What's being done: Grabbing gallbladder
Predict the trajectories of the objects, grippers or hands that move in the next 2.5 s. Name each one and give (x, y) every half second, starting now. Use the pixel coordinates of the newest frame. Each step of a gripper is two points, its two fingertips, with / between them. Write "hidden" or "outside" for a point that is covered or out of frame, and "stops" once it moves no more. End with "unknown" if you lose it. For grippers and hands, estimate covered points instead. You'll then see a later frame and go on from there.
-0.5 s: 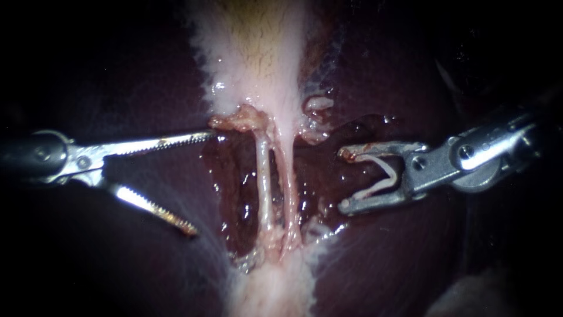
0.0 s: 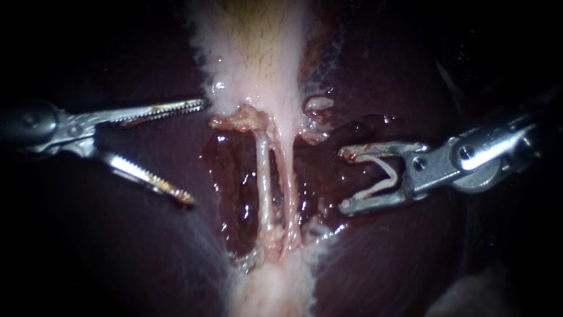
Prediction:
pale yellow-pink gallbladder: (258, 58) (258, 58) (258, 58) (255, 56) (252, 53) (248, 50)
left gripper: (207, 104)/(193, 203) (239, 95)/(226, 172) (250, 105)/(245, 151) (242, 107)/(242, 135) (231, 96)/(231, 117) (219, 85)/(219, 99)

